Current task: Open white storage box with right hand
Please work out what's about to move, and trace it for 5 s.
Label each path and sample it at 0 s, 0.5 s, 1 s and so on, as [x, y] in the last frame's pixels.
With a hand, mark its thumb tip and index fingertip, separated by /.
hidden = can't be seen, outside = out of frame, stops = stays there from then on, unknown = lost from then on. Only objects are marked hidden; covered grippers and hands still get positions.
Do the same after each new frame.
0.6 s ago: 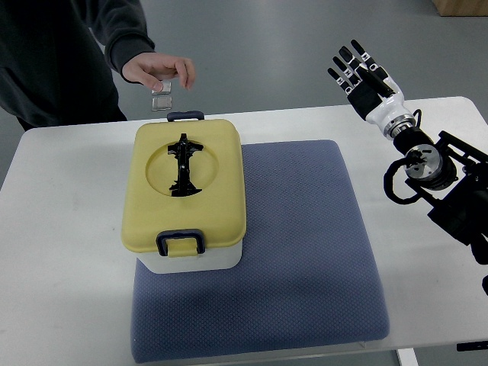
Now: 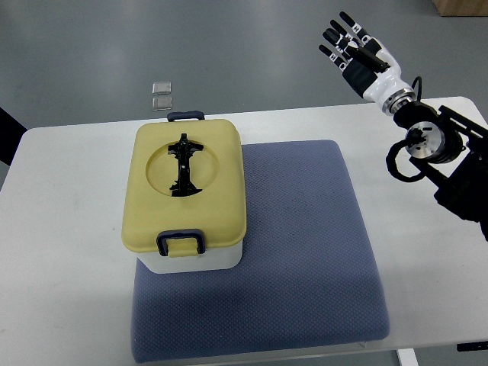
yellow box lid with black handle: [185, 184] [185, 184] [185, 184] [185, 184] [185, 184] [194, 167] [249, 130] [304, 141] [332, 184] [310, 202] [310, 202]
white and black robot hand: [348, 50]/[342, 14] [302, 85]/[273, 51] [256, 121]/[204, 88] [220, 147]/[164, 121] [199, 159]/[166, 151] [192, 133]/[165, 134] [253, 96]/[229, 95] [311, 111]/[289, 107] [340, 159]/[321, 153] [326, 188]/[282, 149] [347, 150]/[322, 105]

